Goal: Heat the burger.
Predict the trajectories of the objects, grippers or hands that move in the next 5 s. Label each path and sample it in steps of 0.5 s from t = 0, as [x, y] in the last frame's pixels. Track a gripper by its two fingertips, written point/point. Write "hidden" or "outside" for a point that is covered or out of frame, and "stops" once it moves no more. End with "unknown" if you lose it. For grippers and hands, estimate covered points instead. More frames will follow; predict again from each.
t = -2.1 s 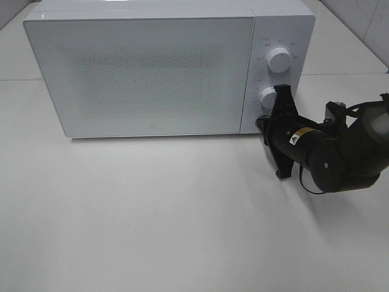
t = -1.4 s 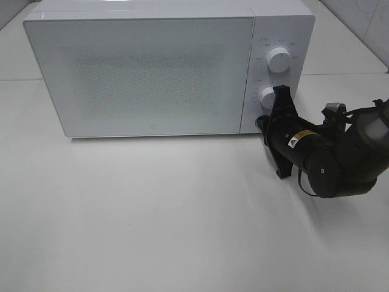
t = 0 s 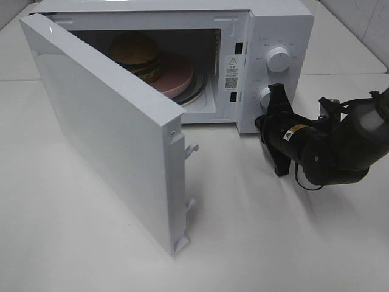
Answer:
white microwave door: [108, 127] [88, 136] stops
right gripper: [260, 123]/[260, 119] [261, 123]/[261, 119] [263, 124]/[263, 120] [267, 132]/[267, 128] [273, 129]/[275, 124] [279, 162]/[278, 153] [290, 192]/[293, 171] [292, 197]/[301, 158] [281, 194]/[290, 135] [245, 176]/[251, 109] [205, 157]/[208, 93]

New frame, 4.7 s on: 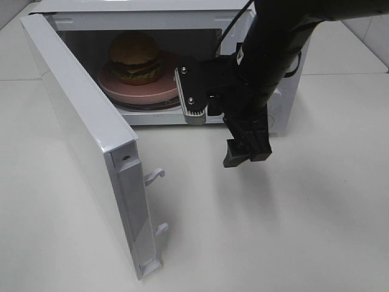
right gripper: [225, 164]/[229, 100] [191, 151]/[194, 89] [181, 144]/[183, 83] [172, 137]/[173, 76] [163, 129]/[164, 70] [155, 121]/[156, 63] [158, 116]/[159, 60] [159, 115]/[160, 60] [151, 117]/[152, 62] stops

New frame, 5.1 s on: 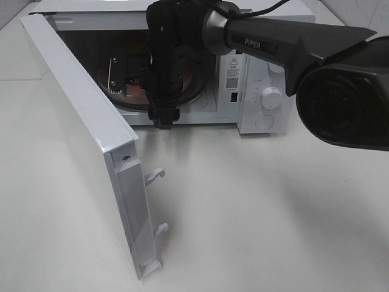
pink plate: [146, 77] [146, 77] [146, 77] [149, 79] [156, 81] [162, 84] [166, 88] [165, 92] [163, 87] [166, 91] [176, 98]
burger: [136, 58] [136, 58] [136, 58] [140, 60] [148, 60] [155, 63] [159, 66] [157, 72] [154, 65] [154, 64] [165, 69]
right gripper: [153, 118]/[154, 64] [155, 119]/[156, 68] [155, 119]/[156, 69] [158, 108]/[158, 87] [161, 103]/[161, 96] [163, 105]/[163, 99] [168, 109]/[168, 102] [173, 116]/[173, 109] [176, 113]/[176, 107] [186, 119]/[186, 112] [203, 126]/[203, 119]

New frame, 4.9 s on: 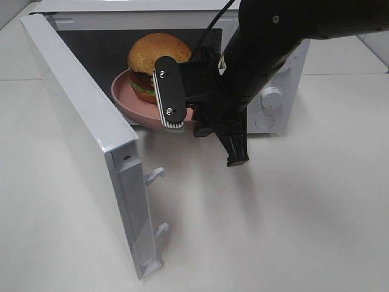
pink plate: [172, 97] [194, 102] [236, 102] [277, 102] hidden hidden hidden hidden hidden hidden hidden
burger: [160, 69] [181, 72] [224, 68] [268, 64] hidden hidden hidden hidden hidden hidden hidden
right gripper: [198, 125]/[198, 118] [222, 131]/[222, 123] [273, 134]/[273, 126] [325, 136]/[325, 128] outside outside outside outside outside outside outside

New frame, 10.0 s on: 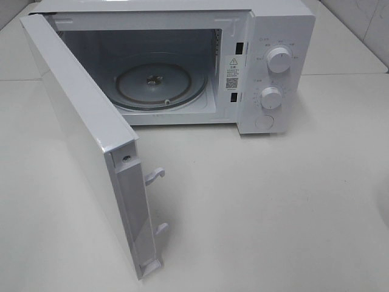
white microwave door: [87, 137] [87, 137] [87, 137] [87, 137] [87, 137] [87, 137] [87, 137] [89, 136] [94, 134] [100, 132] [115, 124]
left gripper: outside outside outside outside outside outside outside outside outside [60, 102]/[62, 108] [71, 99]/[74, 106]

